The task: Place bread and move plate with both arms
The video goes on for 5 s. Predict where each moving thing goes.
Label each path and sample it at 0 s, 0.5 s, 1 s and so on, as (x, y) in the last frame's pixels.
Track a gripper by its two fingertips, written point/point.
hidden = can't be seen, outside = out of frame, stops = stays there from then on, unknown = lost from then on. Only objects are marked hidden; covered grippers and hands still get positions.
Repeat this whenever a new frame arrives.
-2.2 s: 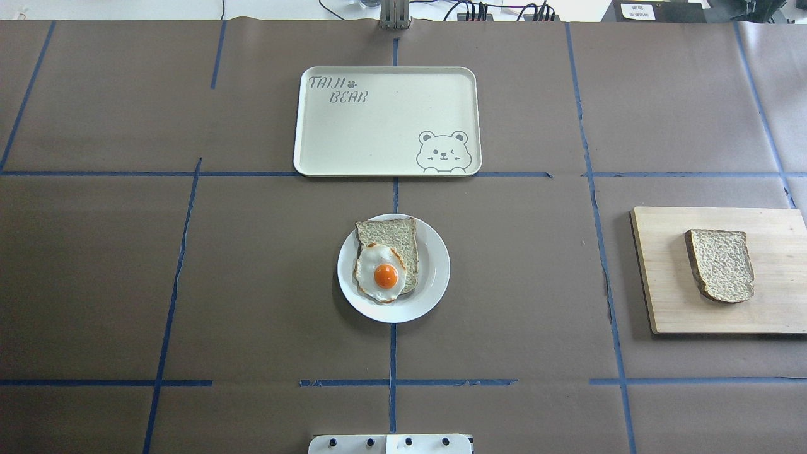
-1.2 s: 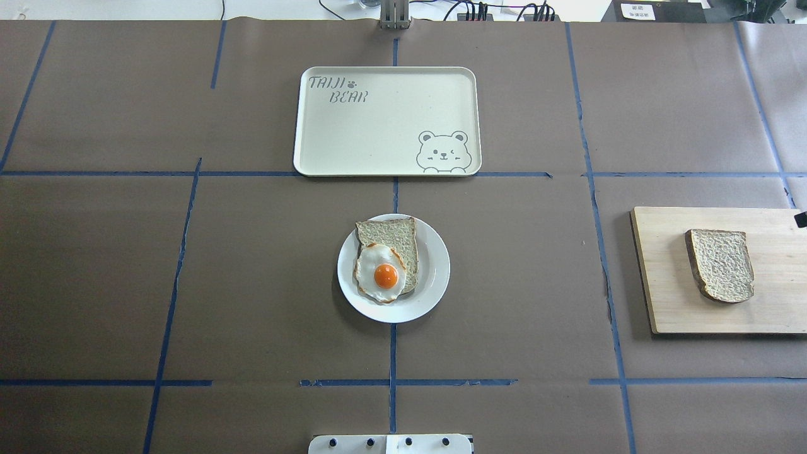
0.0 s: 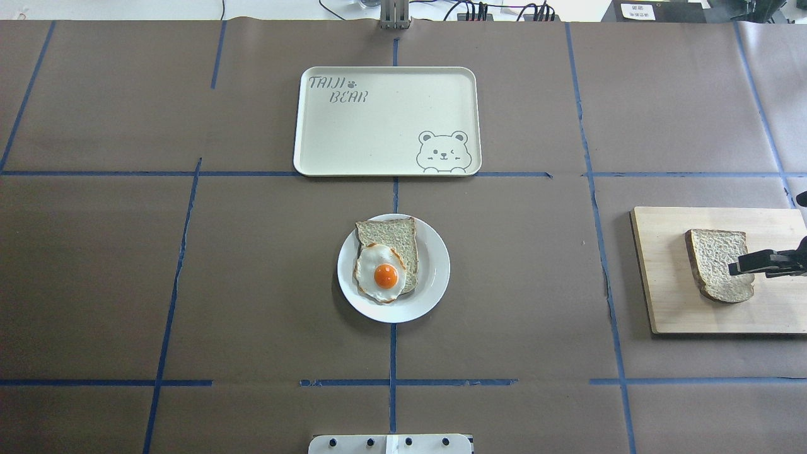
plain bread slice: (720, 265) (720, 265) (721, 266) (723, 268) (713, 269) (704, 256) (651, 213) (574, 204) (493, 216) (412, 229) (382, 238)
robot's right gripper: (730, 268)/(763, 269) (730, 275)/(760, 277) (732, 279)/(752, 279) (749, 285)/(752, 285) (745, 286)/(746, 286) (741, 270)/(741, 270) (702, 225)/(702, 225) (573, 199)/(574, 199) (443, 217)/(444, 218) (403, 244)/(404, 244) (403, 261)/(404, 261)

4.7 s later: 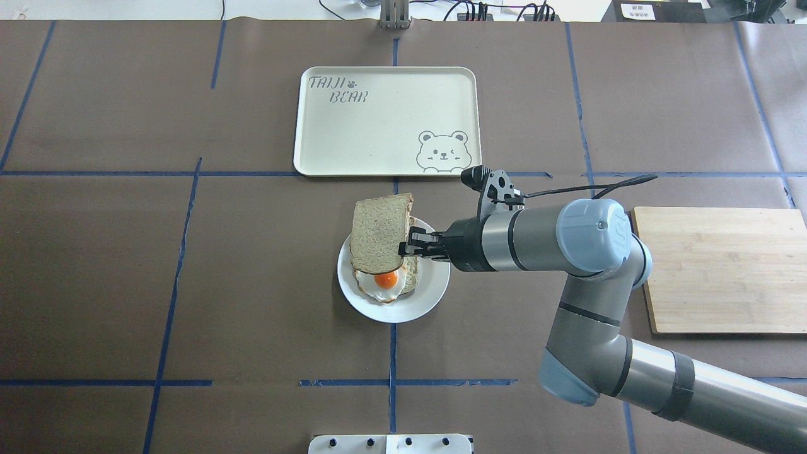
plain bread slice: (381, 233) (383, 241) (385, 250) stops
robot's left gripper: outside outside outside outside outside outside outside outside (87, 201)/(124, 202) (212, 226)/(248, 217) (306, 265)/(337, 253)
robot's right gripper: (402, 251)/(403, 252) (406, 266)/(406, 266) (410, 271)/(411, 271) (409, 269)/(418, 270) (428, 237)/(467, 243) (522, 183)/(567, 183) (719, 181)/(760, 166) outside outside stops

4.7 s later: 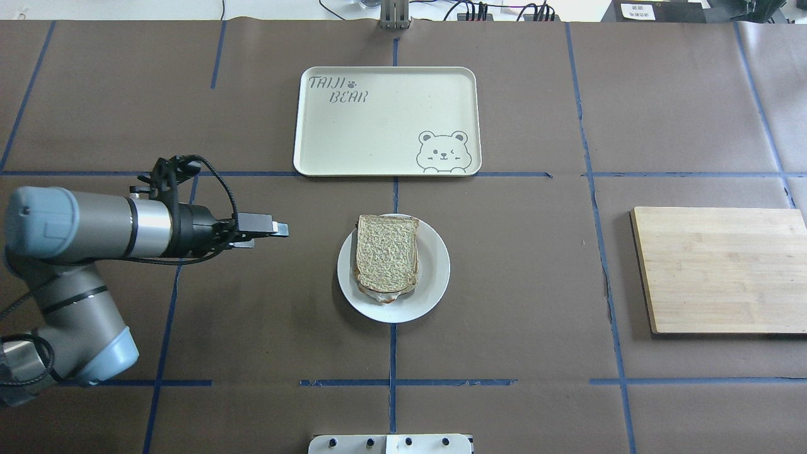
plain bread slice: (386, 253) (386, 253) (386, 253) (389, 252) (390, 252) (391, 252) (399, 252) (406, 250) (409, 235) (409, 208) (392, 122)
white round plate: (393, 267) (393, 267) (393, 267) (397, 267) (397, 267) (398, 267) (404, 265) (409, 266) (411, 252) (415, 227) (402, 138)
bread slice with egg topping: (387, 256) (387, 256) (387, 256) (389, 256) (390, 256) (391, 256) (397, 255) (402, 255) (404, 240) (405, 215) (389, 129)
fried egg: (381, 272) (381, 272) (381, 272) (384, 272) (385, 272) (386, 272) (392, 270) (398, 271) (401, 257) (403, 231) (391, 143)
robot's left gripper: (254, 238)/(287, 228) (323, 275)/(353, 264) (339, 279)/(364, 268) (343, 277)/(360, 270) (347, 276)/(359, 270) (351, 275)/(361, 270) (359, 272)/(364, 270) (365, 270)/(367, 269) (370, 266)/(371, 265) (369, 221)/(370, 220) (362, 149)/(363, 147)

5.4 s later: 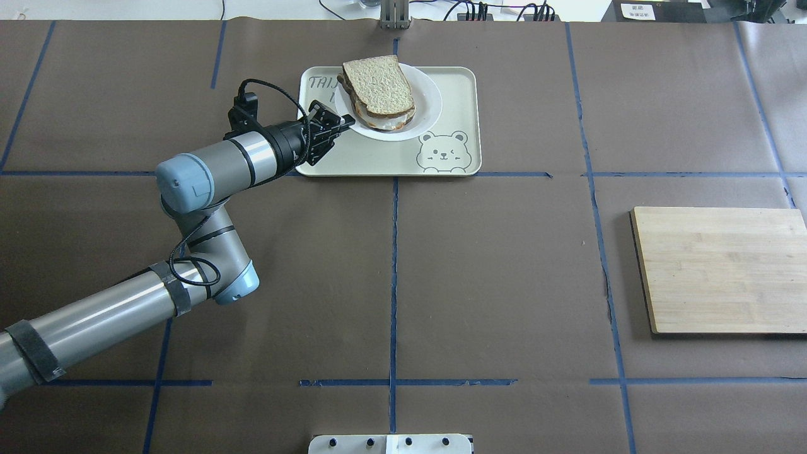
robot's left gripper: (355, 118)/(355, 116) (362, 111)/(362, 109) (358, 123)/(366, 100) (346, 140)/(360, 103) (313, 141)/(339, 110) (231, 135)/(271, 120) (130, 122)/(182, 135) outside/(44, 143) outside outside outside

